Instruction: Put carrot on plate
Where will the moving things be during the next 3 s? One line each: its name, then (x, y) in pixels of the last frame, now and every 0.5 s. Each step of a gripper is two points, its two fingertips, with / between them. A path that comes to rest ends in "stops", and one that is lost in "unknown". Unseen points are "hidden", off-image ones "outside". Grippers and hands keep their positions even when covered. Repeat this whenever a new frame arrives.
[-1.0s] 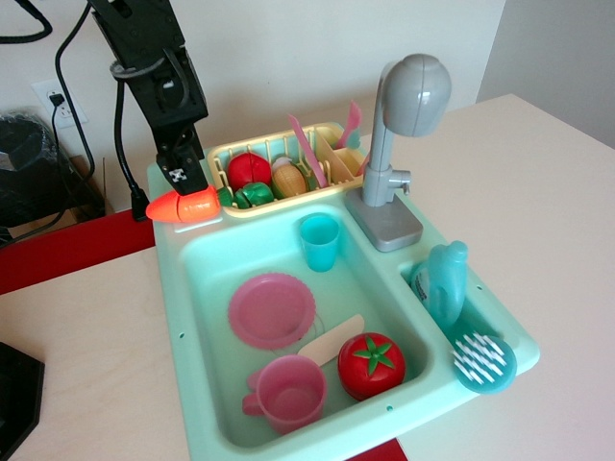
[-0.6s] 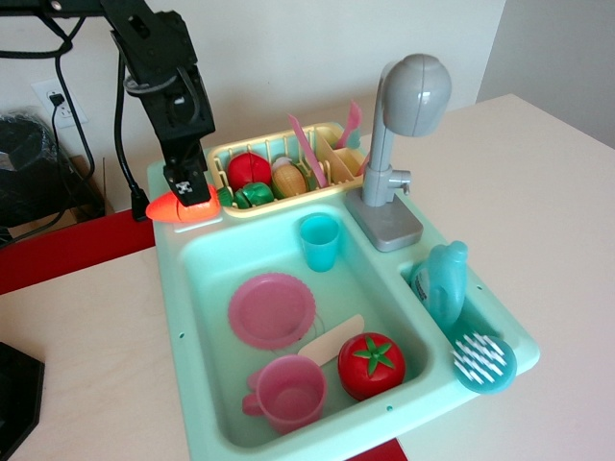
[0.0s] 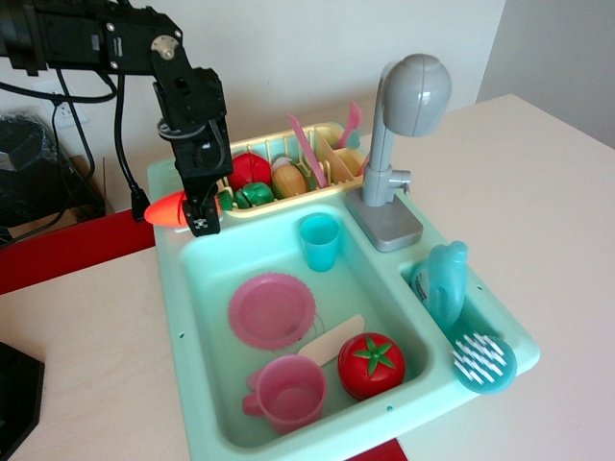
orange toy carrot: (187, 207) (187, 211) (193, 206) (241, 216) (273, 266) (279, 292) (287, 314)
black robot gripper: (207, 234)/(196, 195) (210, 237)/(200, 200) (216, 233)/(207, 196) (267, 245)/(253, 205) (298, 297)/(284, 253) (305, 325)/(293, 280) (309, 350)/(299, 303)

